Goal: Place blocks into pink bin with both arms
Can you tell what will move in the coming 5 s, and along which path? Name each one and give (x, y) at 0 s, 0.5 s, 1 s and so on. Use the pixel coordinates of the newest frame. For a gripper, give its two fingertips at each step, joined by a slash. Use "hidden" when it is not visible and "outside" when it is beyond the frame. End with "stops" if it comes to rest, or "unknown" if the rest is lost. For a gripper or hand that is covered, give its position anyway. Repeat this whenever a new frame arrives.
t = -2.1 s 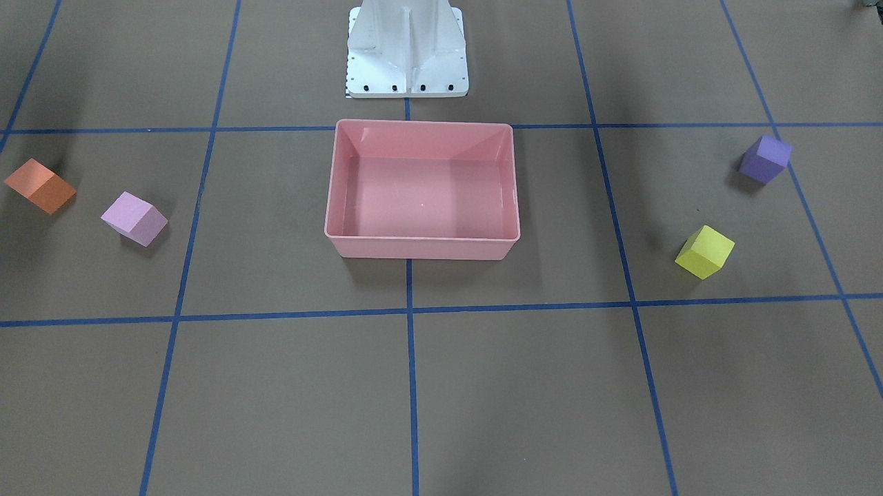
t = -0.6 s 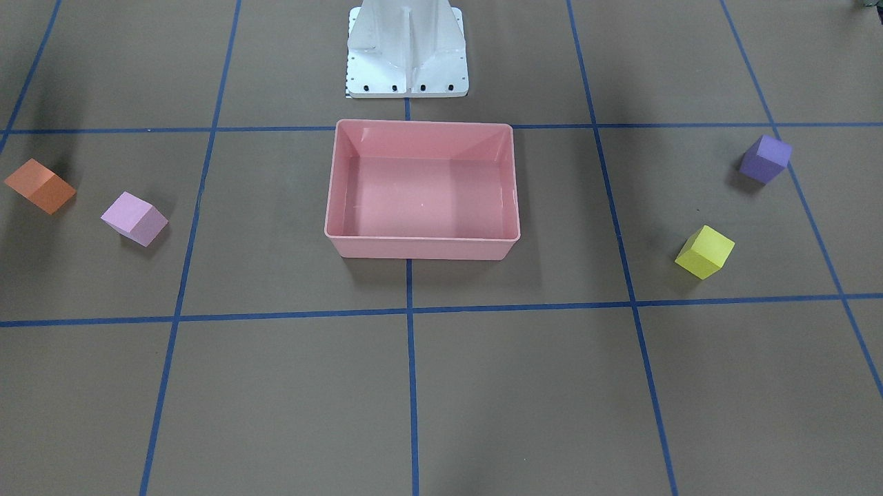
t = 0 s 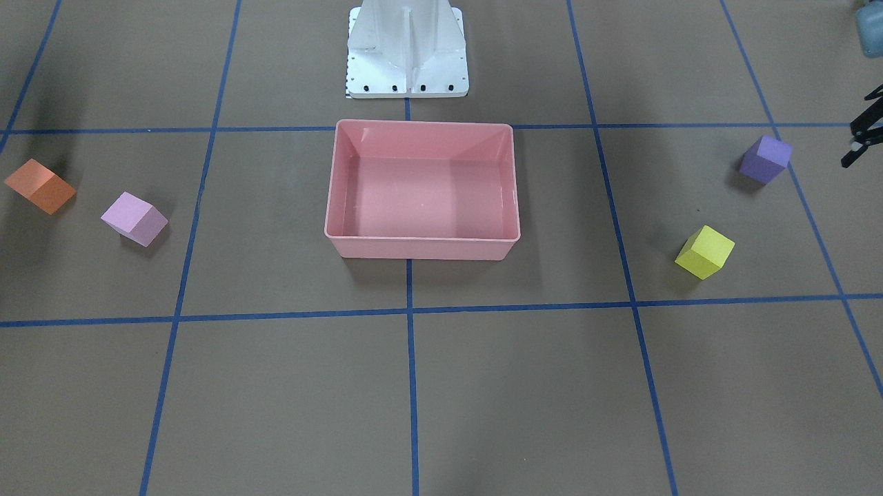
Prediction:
yellow block: (705, 252) (705, 252) (705, 252) (705, 252) (705, 252) (705, 252) (705, 252) (704, 252) (702, 251) (699, 250) (674, 231)
robot's left gripper: outside/(845, 167) (811, 224)/(761, 195) (739, 247)/(694, 220) (721, 253)/(678, 228) (723, 254)/(680, 228) (744, 258)/(698, 234) (750, 264)/(703, 241) (743, 263)/(698, 241) (730, 261)/(686, 239) (717, 259)/(677, 239) (695, 249)/(667, 234)

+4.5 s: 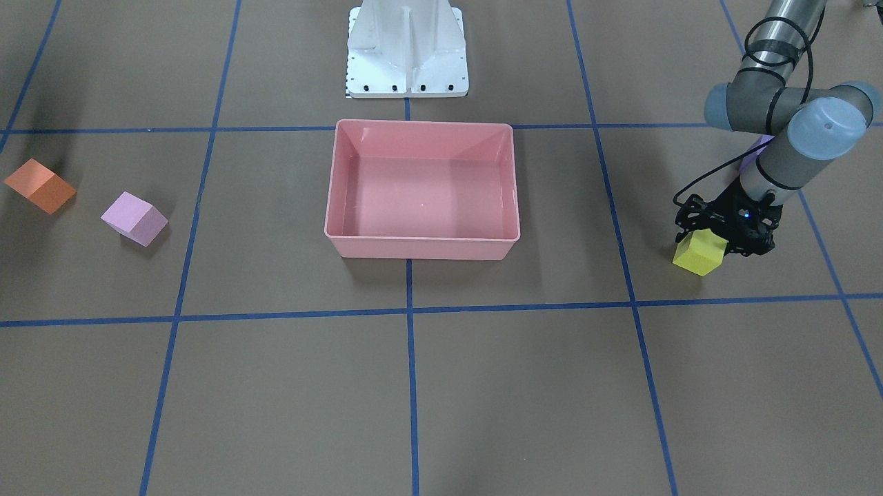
yellow block: (700, 251) (675, 232) (621, 205) (519, 168) (466, 169) (413, 170) (396, 171) stops
light pink block: (134, 219) (134, 219) (134, 219) (134, 219) (134, 219) (134, 219) (134, 219) (134, 220) (134, 222) (134, 225) (168, 213)
robot's left gripper: (718, 259)/(677, 239) (696, 250)/(668, 235) (649, 210)/(616, 195) (526, 169)/(494, 157) (480, 154)/(443, 140) (530, 181)/(479, 160) (593, 204)/(540, 179) (596, 205)/(543, 180) (596, 206)/(543, 181) stops
robot's right gripper: outside outside outside outside (34, 187)/outside (96, 182)/(45, 213) (129, 189)/(82, 221) (132, 196)/(88, 227) (142, 205)/(98, 235) (150, 219)/(113, 245) (161, 218)/(132, 235)

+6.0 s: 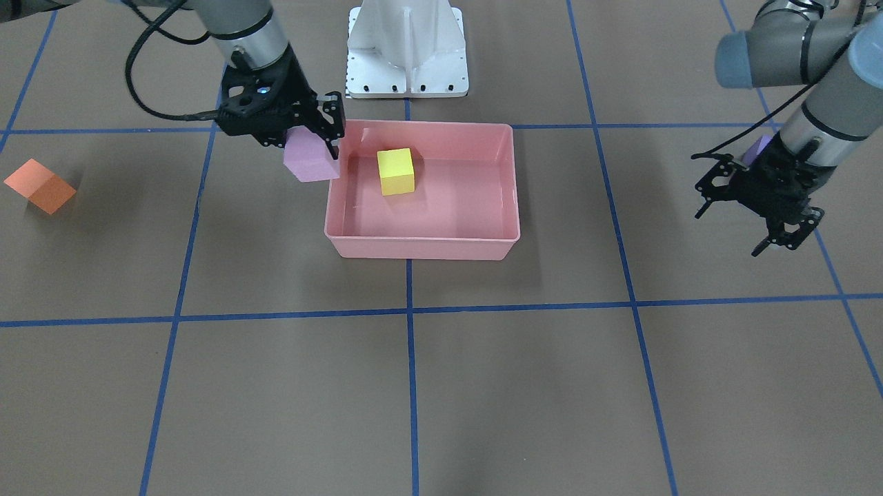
light pink block: (310, 154) (338, 183) (365, 211) (371, 218) stops
purple block: (766, 158) (766, 158) (766, 158) (766, 158) (766, 158) (766, 158) (766, 158) (766, 159) (766, 160) (741, 169) (712, 180)
robot's left gripper: (752, 252)/(700, 217) (785, 250)/(736, 216) (803, 211)/(758, 180) (811, 163)/(767, 139) (824, 142)/(780, 124) (821, 145)/(777, 128) (807, 156)/(764, 138) (793, 163)/(751, 146) (786, 172)/(745, 155) (770, 177)/(742, 165) (744, 191)/(717, 177)
robot's right gripper: (333, 159)/(298, 163) (397, 156)/(348, 153) (379, 149)/(322, 148) (303, 153)/(239, 158) (235, 148)/(166, 159) (137, 148)/(62, 164) (74, 147)/outside (61, 146)/outside (60, 147)/outside (58, 147)/outside (42, 146)/outside

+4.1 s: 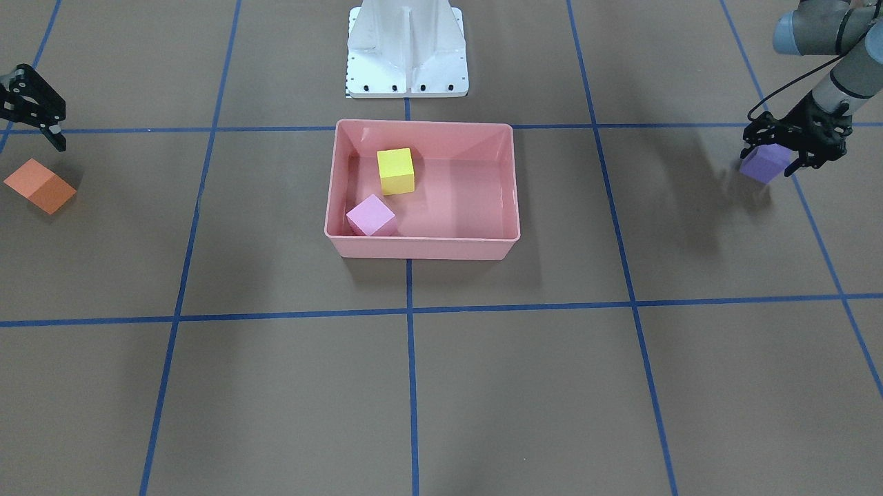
purple block: (766, 160) (737, 171) (709, 182) (644, 180) (556, 179) (495, 200) (435, 221) (425, 225) stops
robot's left gripper: (784, 173)/(744, 157) (768, 178)/(741, 166) (737, 194)/(710, 180) (661, 199)/(627, 186) (545, 180)/(510, 170) (485, 176)/(434, 163) (481, 171)/(427, 157) (480, 170)/(426, 155) (481, 170)/(427, 155) (483, 171)/(429, 156) (508, 178)/(455, 159)
robot's right gripper: (59, 147)/outside (57, 147)/outside (39, 146)/outside (12, 151)/outside outside outside (10, 166)/outside (44, 160)/outside (48, 165)/(0, 193) (57, 170)/(13, 197) (58, 179)/(29, 197)

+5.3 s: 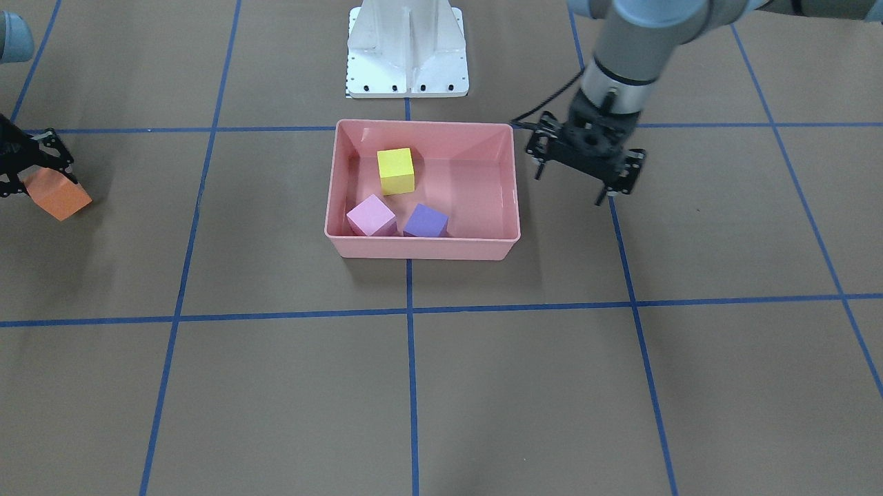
orange block: (57, 193) (101, 208) (205, 181) (317, 149) (399, 160) (480, 174) stops
robot's left gripper: (598, 203)/(544, 179) (775, 222)/(712, 200) (866, 204)/(800, 188) outside/(838, 176) outside/(840, 174) outside/(841, 170) outside/(869, 161) outside outside stops
robot's right gripper: (74, 184)/(43, 199) (120, 200)/(87, 213) (196, 176)/(161, 185) (338, 144)/(303, 149) (444, 144)/(402, 146) (451, 133)/(395, 132) (361, 157)/(296, 160) (174, 201)/(98, 213) outside outside outside

